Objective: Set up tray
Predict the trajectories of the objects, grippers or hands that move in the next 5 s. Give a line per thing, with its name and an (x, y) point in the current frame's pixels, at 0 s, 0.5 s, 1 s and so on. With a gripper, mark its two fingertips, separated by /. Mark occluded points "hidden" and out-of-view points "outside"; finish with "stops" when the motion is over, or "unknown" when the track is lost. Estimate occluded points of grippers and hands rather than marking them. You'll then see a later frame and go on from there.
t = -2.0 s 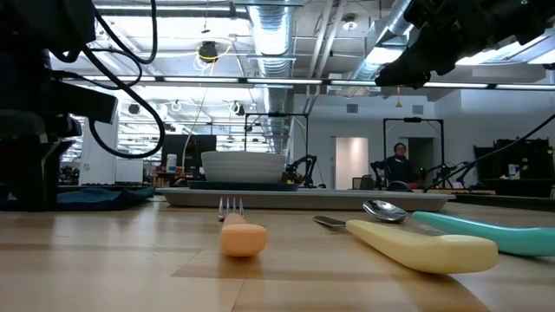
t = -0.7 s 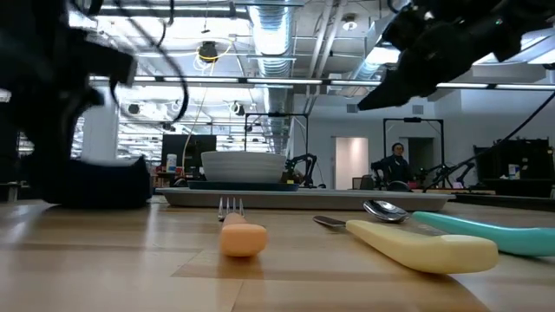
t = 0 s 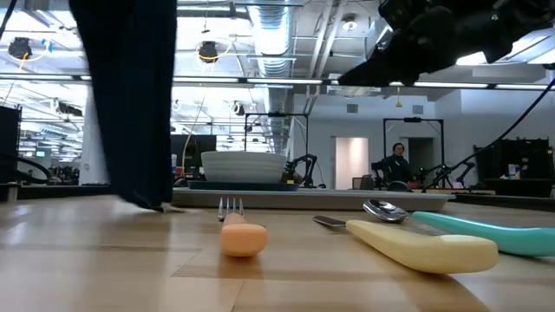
dark blue cloth napkin: (130, 91) (182, 58) (225, 42) (262, 36) (299, 30) (307, 26) (315, 22) (315, 24) (314, 26) (316, 29) (323, 31)
robot's left gripper: (108, 14)/(108, 14) outside outside outside outside outside outside outside outside outside outside
robot's right gripper: (342, 78)/(337, 81) (330, 43)/(326, 50) (325, 17)/(319, 32) outside outside outside outside outside outside outside outside

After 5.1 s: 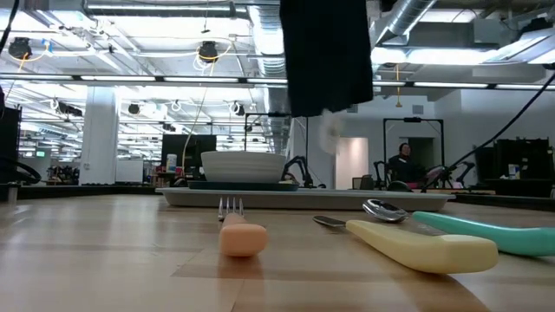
dark blue cloth napkin: (327, 30) (361, 53) (395, 75) (379, 98) (378, 140) (367, 160) (350, 171) (339, 179) stops
robot's left gripper: outside outside (217, 6)/outside (198, 44)/(188, 34) (198, 45)/(188, 35) (198, 45)/(188, 35) (198, 47)/(188, 36) (197, 47)/(187, 37) (195, 56)/(184, 47) stops
robot's right gripper: outside outside outside (374, 18)/(374, 18) (350, 92)/(350, 92) (334, 137)/(334, 137) (326, 159)/(326, 159) (333, 179)/(333, 179) (336, 186)/(336, 186) (334, 185)/(336, 187) (337, 182)/(340, 185)

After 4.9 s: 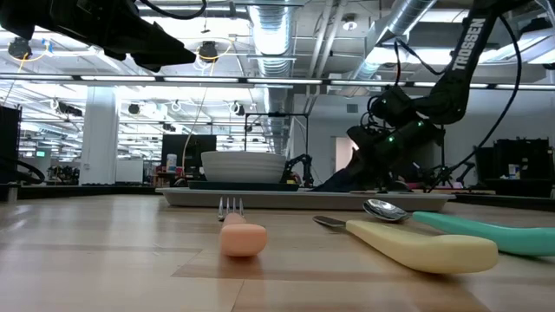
robot's left gripper: (195, 56)/(184, 47) (195, 57)/(184, 48) (193, 60)/(182, 52) (200, 37)/(190, 24) (202, 6)/outside (232, 33)/(225, 11) (229, 57)/(224, 46) (213, 58)/(191, 47) (115, 12)/outside outside outside
robot's right gripper: (336, 183)/(339, 187) (347, 174)/(350, 177) (358, 169)/(361, 171) (361, 134)/(362, 138) (378, 89)/(375, 95) (378, 108)/(373, 114) (370, 89)/(366, 97) (359, 88)/(358, 97) (292, 96)/(299, 104) (167, 80)/(184, 94) (186, 122)/(204, 133)

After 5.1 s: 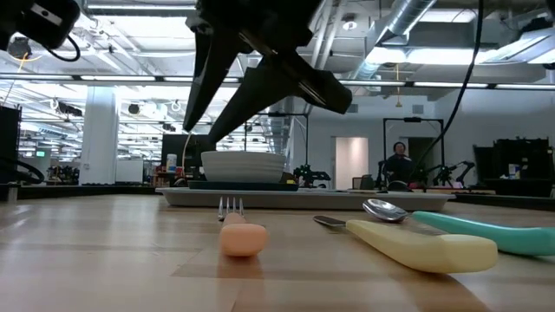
fork with orange handle: (239, 230) (239, 230) (239, 230) (239, 230) (239, 230) (239, 230) (230, 231) stops
robot's right gripper: (189, 128)/(208, 138) (199, 141)/(217, 150) (201, 145)/(217, 152) (213, 155)/(249, 169) (208, 152)/(253, 170) (211, 177)/(255, 193) (183, 217)/(235, 236) (190, 230)/(238, 245) (185, 227)/(230, 242) (211, 217)/(240, 225) (186, 164)/(203, 171)

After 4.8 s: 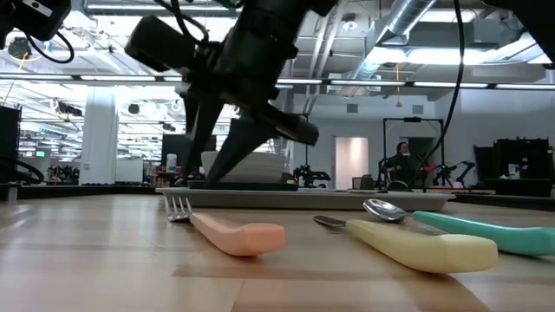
fork with orange handle: (228, 231) (228, 231) (228, 231) (228, 231) (228, 231) (229, 232) (235, 233) (238, 233) (238, 233) (241, 233) (244, 234)
robot's right gripper: (186, 174)/(206, 181) (146, 138)/(164, 149) (90, 91)/(112, 111) (109, 109)/(170, 152) (141, 132)/(195, 161) (170, 161)/(214, 174) (132, 217)/(177, 226) (125, 176)/(161, 185) (180, 188)/(208, 192) (192, 211)/(218, 212) (189, 222)/(215, 224)

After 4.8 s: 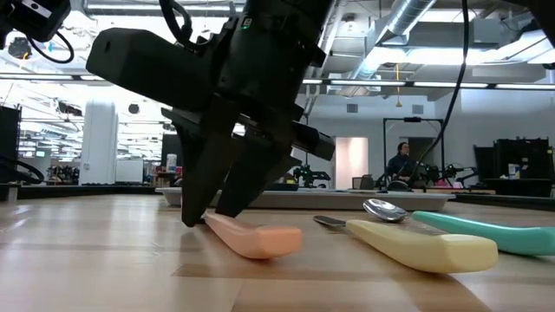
fork with orange handle: (244, 234) (244, 234) (251, 231) (251, 226) (233, 221) (222, 209) (248, 167) (303, 122) (336, 76) (349, 70) (334, 120)
robot's right gripper: (190, 224)/(216, 224) (190, 222)/(214, 224) (192, 223)/(203, 224) (193, 223)/(196, 223) (171, 214)/(171, 214) (165, 185)/(165, 185) (205, 156)/(205, 156) (262, 127)/(262, 127) (300, 72)/(300, 72) (343, 52)/(343, 52) (328, 117)/(328, 117)

